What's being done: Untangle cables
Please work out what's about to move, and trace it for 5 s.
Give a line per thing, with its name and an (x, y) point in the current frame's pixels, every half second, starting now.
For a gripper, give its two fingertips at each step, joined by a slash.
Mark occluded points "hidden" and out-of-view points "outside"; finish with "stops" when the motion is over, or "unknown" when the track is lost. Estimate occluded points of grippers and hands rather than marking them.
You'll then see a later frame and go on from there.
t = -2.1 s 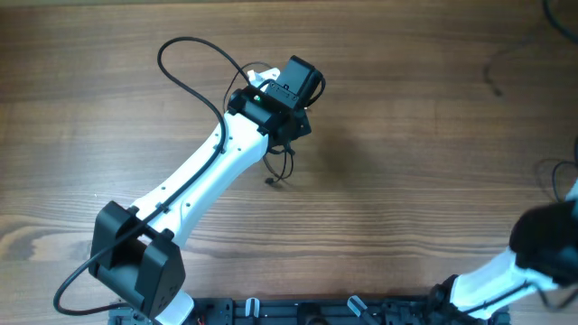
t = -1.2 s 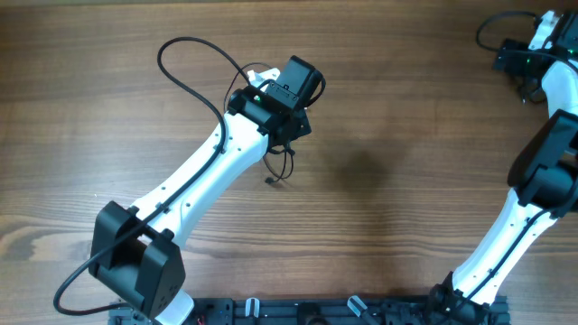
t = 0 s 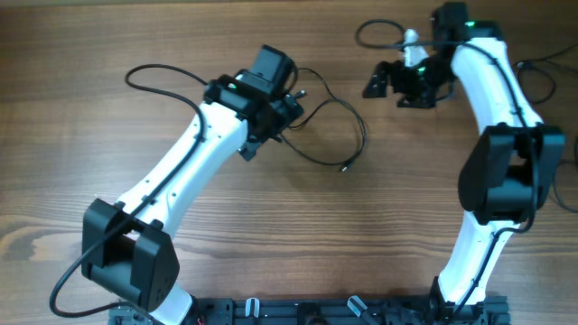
long black USB cable: (325, 122) (320, 119) (352, 86) (385, 71) (418, 55) (433, 50) (443, 47) (440, 68) stops
robot's left gripper: (253, 143)/(288, 114) (242, 147)/(275, 116) stops
robot's right gripper: (362, 96)/(395, 103) (350, 124)/(353, 123) (400, 54)/(401, 54) (496, 15)/(496, 15) (409, 48)/(409, 48) outside (472, 30)/(472, 30) (433, 60)/(465, 71) (459, 40)/(501, 51) (486, 66)/(536, 85) (496, 153)/(567, 161)

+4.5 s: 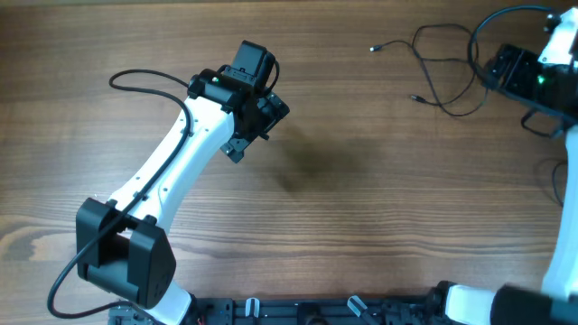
robot's right gripper: (486, 66)/(536, 85) (496, 153)/(567, 161) (485, 239)/(562, 249) (480, 245)/(555, 255) (472, 200)/(541, 205) (425, 177)/(480, 164) (411, 176)/(466, 155) (403, 173)/(455, 152) (397, 174)/(446, 156) (396, 176)/(443, 161) (396, 176)/(443, 161)

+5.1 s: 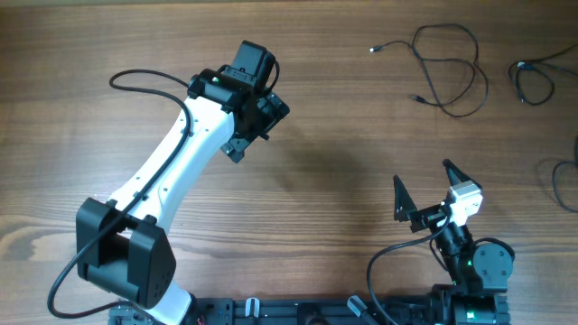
robot's left gripper: (242, 148)/(275, 117) (242, 148)/(275, 117) (242, 148)/(275, 117) (242, 148)/(275, 117) (242, 148)/(275, 117) (243, 146)/(276, 115) (239, 129)/(280, 107) (218, 109)/(265, 89) (179, 151)/(225, 134) (164, 167)/(211, 150) (164, 167)/(211, 150)

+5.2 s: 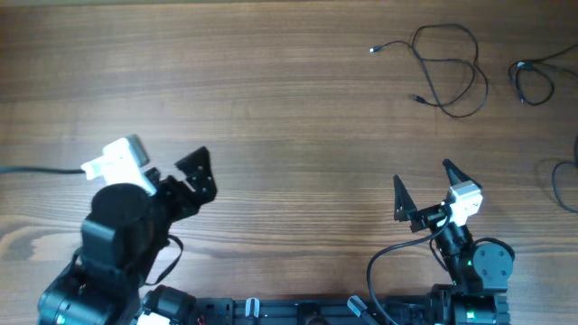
robot's left gripper: (155, 168)/(201, 149) (99, 203)/(139, 182) (99, 249)/(139, 230) (104, 276)/(144, 256) (103, 276)/(143, 256) (92, 264)/(131, 245) (110, 215)/(146, 196) (130, 187)/(164, 169) (130, 185)/(161, 164) (138, 184)/(170, 164) (140, 182)/(174, 163)

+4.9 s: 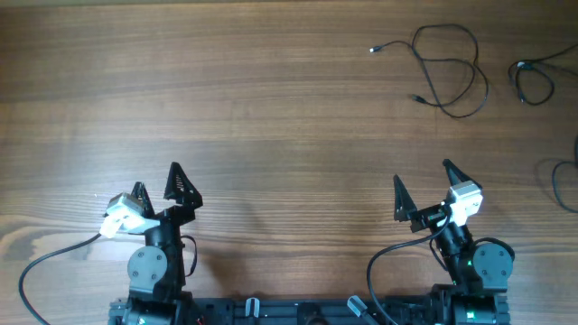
robot's left gripper: (140, 182)/(174, 163) (139, 177)/(179, 162) (143, 179)/(185, 165) (143, 179)/(186, 166) (143, 179)/(186, 166) (145, 180)/(187, 167) (145, 180)/(187, 167) (145, 180)/(187, 167) (145, 180)/(187, 167) (134, 181)/(176, 165) (116, 188)/(156, 166)

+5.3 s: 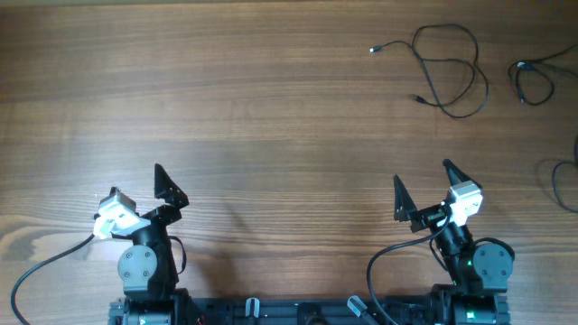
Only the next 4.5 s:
robot's left gripper: (116, 188)/(156, 166) (131, 179)/(178, 168) (142, 174)/(191, 171) stops
robot's right gripper: (396, 176)/(443, 161) (396, 176)/(443, 161) (396, 176)/(443, 161) (396, 176)/(443, 161) (396, 176)/(443, 161) (396, 176)/(443, 161) (396, 176)/(443, 161) (410, 169)/(458, 162) (416, 167)/(467, 163) (418, 167)/(469, 163)

